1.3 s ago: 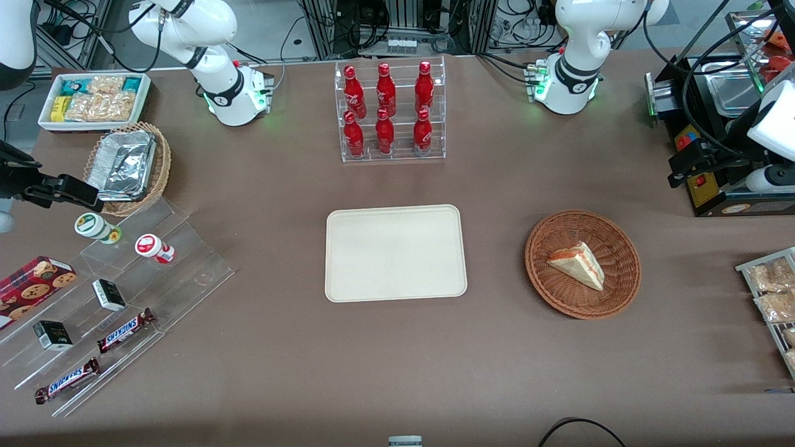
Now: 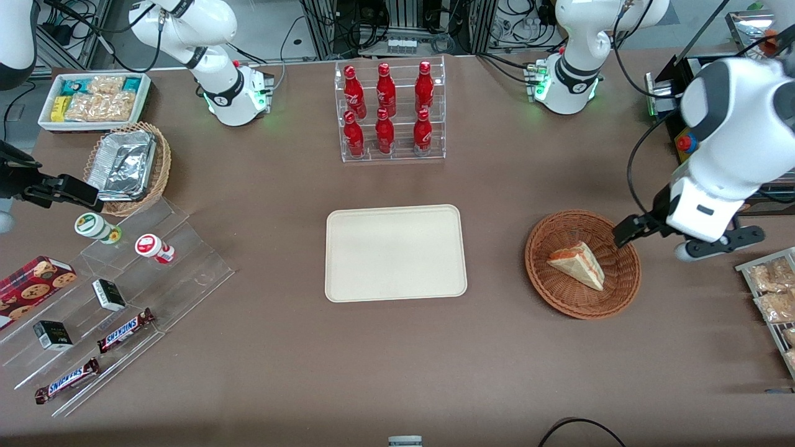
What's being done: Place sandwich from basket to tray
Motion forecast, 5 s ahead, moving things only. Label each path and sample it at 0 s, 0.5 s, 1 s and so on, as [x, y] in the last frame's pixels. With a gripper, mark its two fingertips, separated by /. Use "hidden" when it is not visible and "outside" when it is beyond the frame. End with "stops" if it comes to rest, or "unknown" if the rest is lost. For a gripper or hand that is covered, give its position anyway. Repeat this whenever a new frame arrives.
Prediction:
triangular sandwich: [579, 264] [579, 264] [579, 264] [579, 264] [579, 264] [579, 264] [579, 265] [581, 260] [551, 251] [476, 247] [420, 249]
gripper: [618, 245]/[659, 234] [606, 257]/[636, 237] [593, 259]/[617, 237] [590, 259]/[609, 234] [570, 264]/[589, 240] [571, 265]/[589, 241] [570, 266]/[582, 250] [576, 259]/[582, 252] [558, 243]/[563, 239] [464, 229]/[470, 227] [412, 229]/[418, 229]

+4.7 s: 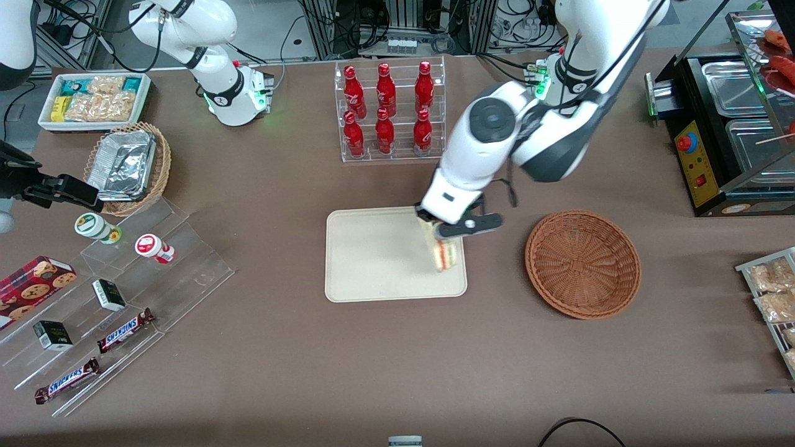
triangular sandwich: [441, 246] [405, 251] [394, 248] stops
gripper: [434, 224]/[440, 223] [402, 232]/[408, 232] [389, 231]/[395, 232] [388, 231]/[393, 231] [392, 237]/[398, 237] [384, 239]/[404, 240] [381, 240]/[418, 238] [440, 238]/[480, 227] [508, 230]/[552, 219] [573, 212]/[620, 204] [650, 197]/[700, 193]

